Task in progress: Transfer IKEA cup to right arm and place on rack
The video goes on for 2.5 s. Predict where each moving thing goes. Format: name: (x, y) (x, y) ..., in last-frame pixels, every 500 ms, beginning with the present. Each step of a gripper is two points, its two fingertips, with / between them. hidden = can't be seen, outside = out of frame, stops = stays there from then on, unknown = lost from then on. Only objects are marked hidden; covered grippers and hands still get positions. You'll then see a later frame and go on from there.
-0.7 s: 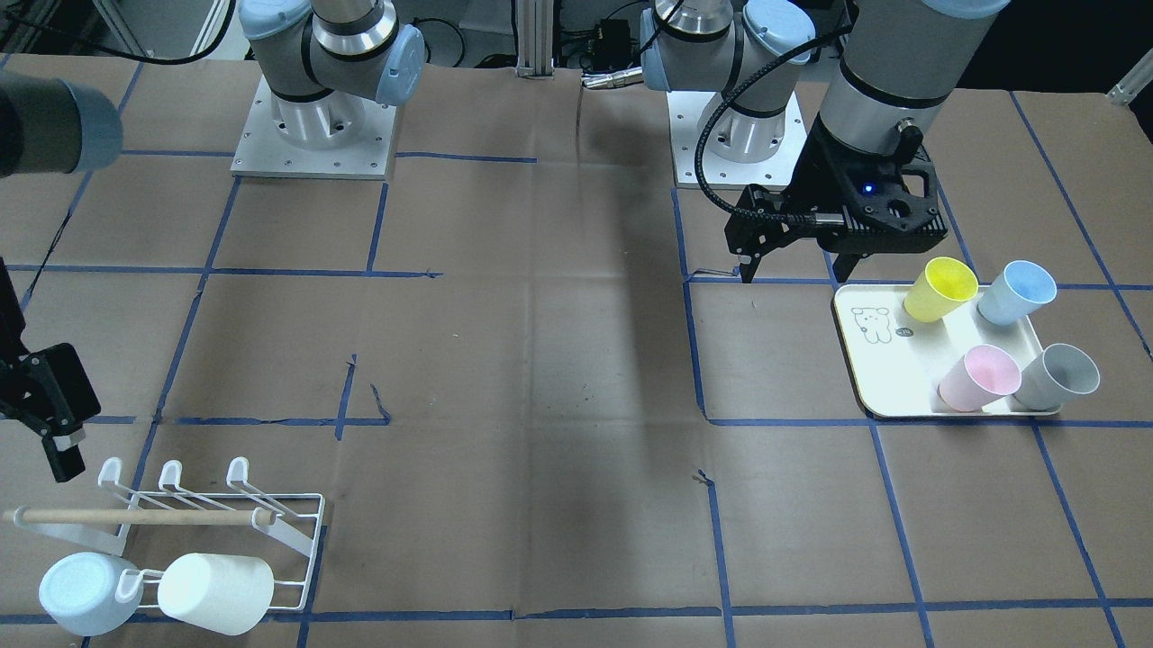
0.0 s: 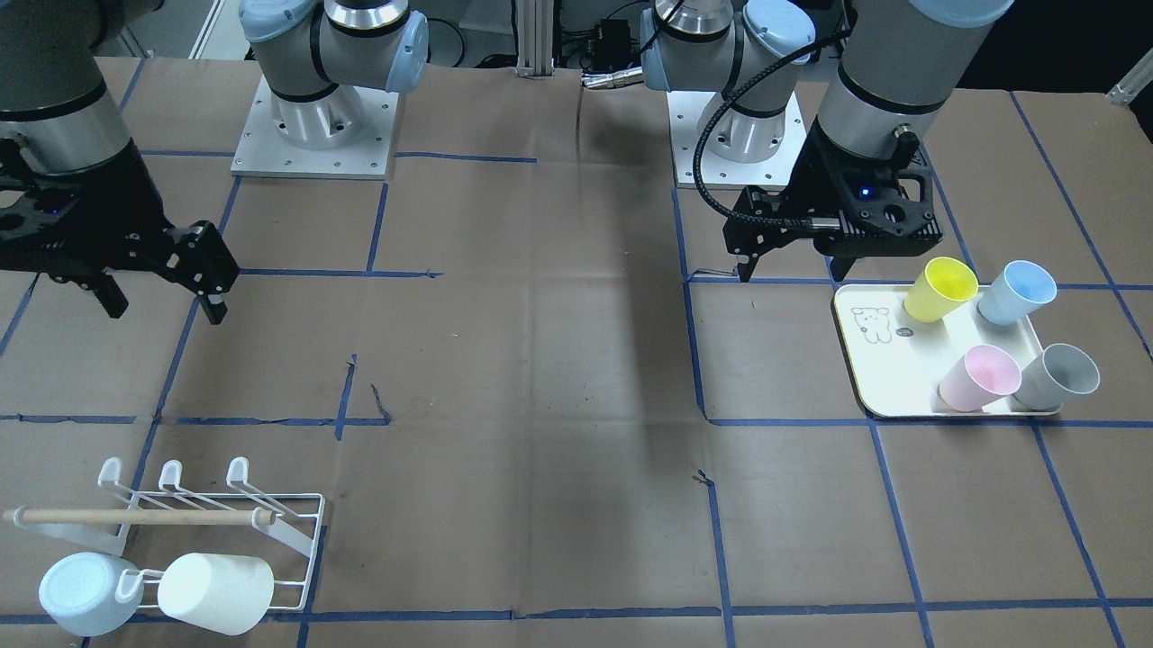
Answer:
robot's right gripper: (216, 322)/(125, 316) (284, 268)/(195, 263) (345, 249)/(258, 251) stops

